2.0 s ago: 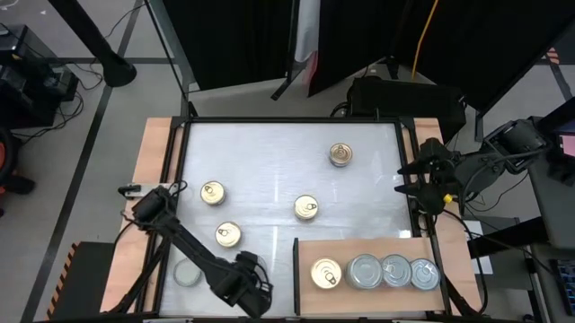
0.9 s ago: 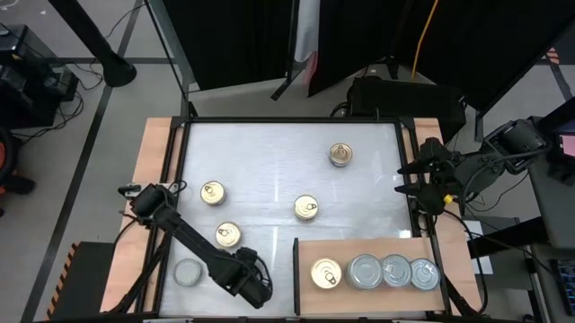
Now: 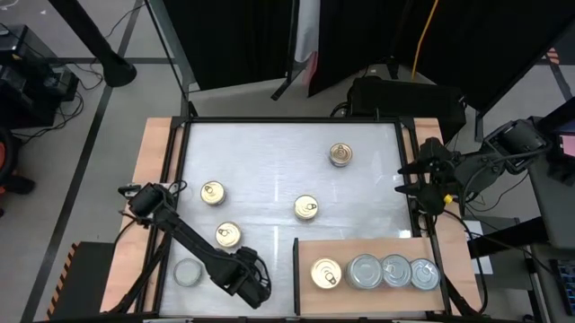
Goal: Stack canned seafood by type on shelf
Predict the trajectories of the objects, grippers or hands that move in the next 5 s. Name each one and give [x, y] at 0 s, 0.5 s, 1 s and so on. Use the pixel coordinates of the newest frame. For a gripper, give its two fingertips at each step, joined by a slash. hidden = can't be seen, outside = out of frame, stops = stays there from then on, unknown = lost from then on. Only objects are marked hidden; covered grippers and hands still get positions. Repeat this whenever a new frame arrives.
silver can: hidden [253, 266] [259, 265] [260, 265] [261, 266] [261, 265] [261, 265] [264, 264] [265, 263] [260, 271] [254, 284]
robot's left gripper: [244, 280]/[244, 280] [235, 288]/[235, 288] [248, 275]/[248, 275] [256, 264]/[256, 264] [251, 274]/[251, 274] [250, 274]/[250, 274] [251, 275]/[251, 275] [255, 273]/[255, 273] [259, 274]/[259, 274] [254, 276]/[254, 276] [245, 291]/[245, 291]

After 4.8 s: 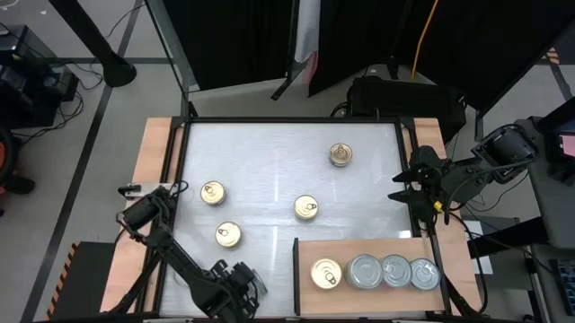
silver can: [253, 283] [256, 287] hidden hidden hidden [297, 199] [348, 240] [375, 264] [372, 270] stops
robot's left gripper: [246, 284]/[246, 284] [260, 310]/[260, 317] [259, 268]/[248, 286] [256, 264]/[246, 275] [248, 266]/[244, 275] [279, 206]/[282, 214] [351, 242]/[352, 245] [371, 262]/[375, 265] [364, 270]/[371, 273] [365, 258]/[373, 263] [363, 263]/[370, 269]
robot's right gripper: [389, 197]/[392, 181] [389, 197]/[392, 181] [381, 199]/[386, 187] [362, 212]/[367, 201] [366, 212]/[370, 200] [395, 195]/[393, 181] [412, 181]/[410, 166] [418, 177]/[415, 163] stops

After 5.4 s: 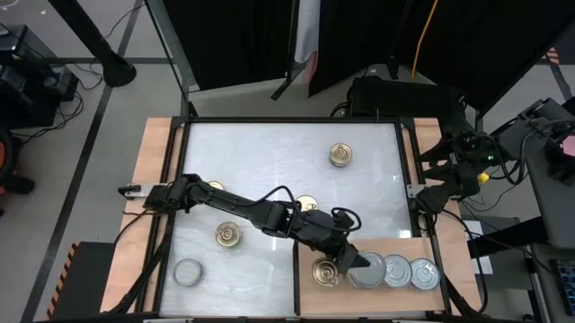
robot's left gripper: [364, 257]/[370, 265] [367, 254]/[371, 264] [364, 253]/[367, 263] [365, 254]/[367, 265] [369, 248]/[370, 264] [352, 223]/[358, 234] [263, 244]/[264, 245] [239, 263]/[240, 263] [225, 280]/[225, 280] [189, 293]/[190, 293] [194, 289]/[195, 289]
robot's right gripper: [417, 177]/[415, 162] [417, 177]/[414, 162] [417, 177]/[414, 162] [417, 177]/[414, 162] [417, 177]/[415, 162] [416, 176]/[415, 162] [381, 183]/[384, 173] [356, 155]/[357, 154] [351, 164]/[352, 164] [355, 187]/[355, 187] [352, 188]/[353, 188]

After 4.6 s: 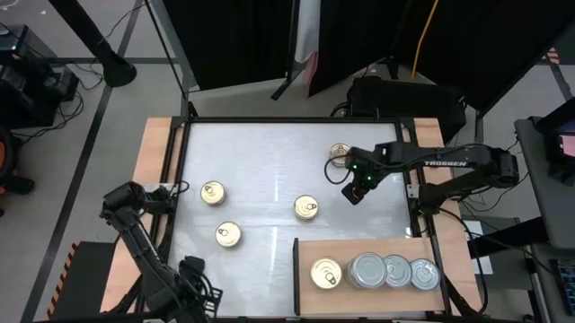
robot's left gripper: [190, 291]/[190, 292] [195, 285]/[196, 285] [195, 281]/[195, 281] [194, 277]/[195, 277] [195, 273]/[195, 273] [196, 270]/[196, 270] [198, 271]/[198, 271] [201, 274]/[201, 274] stops

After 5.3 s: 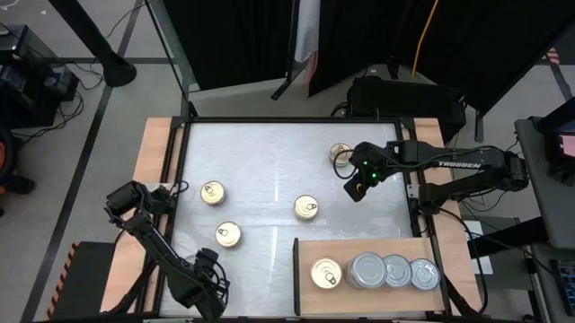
silver can: [193, 268] [193, 268] [204, 266] [210, 256] hidden hidden hidden [248, 221] [294, 171] [309, 171] [316, 176]
robot's left gripper: [201, 275]/[202, 275] [205, 276]/[205, 276] [215, 282]/[215, 282] [213, 279]/[214, 279] [190, 252]/[210, 255] [195, 245]/[211, 253] [207, 258]/[215, 261] [241, 229]/[248, 231] [294, 167]/[296, 168] [309, 174]/[310, 175] [309, 171]/[310, 173]
robot's right gripper: [350, 186]/[350, 186] [350, 186]/[350, 186] [350, 186]/[350, 186] [350, 186]/[350, 186] [346, 189]/[346, 189] [347, 194]/[347, 194] [347, 189]/[347, 189] [360, 161]/[359, 158] [335, 178]/[333, 174] [322, 174]/[320, 170] [323, 175]/[322, 173]

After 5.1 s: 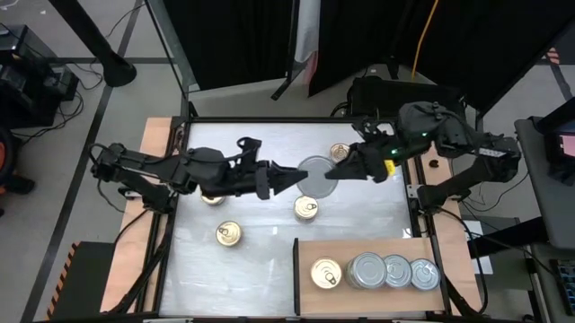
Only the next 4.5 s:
silver can: [317, 177] [387, 233] [381, 260] [378, 275] [378, 271] [376, 270] stops
robot's left gripper: [307, 169]/[309, 172] [282, 150]/[285, 155] [277, 143]/[282, 148] [277, 143]/[282, 148] [277, 144]/[282, 148] [277, 143]/[282, 148] [277, 142]/[282, 147] [277, 142]/[283, 146] [284, 137]/[292, 142] [283, 131]/[293, 137]
robot's right gripper: [328, 177]/[327, 175] [395, 227]/[391, 223] [384, 264]/[380, 258] [381, 272]/[377, 265] [381, 271]/[377, 259] [376, 271]/[370, 253] [373, 270]/[367, 249] [373, 251]/[368, 232] [355, 155]/[366, 142] [345, 156]/[358, 152]

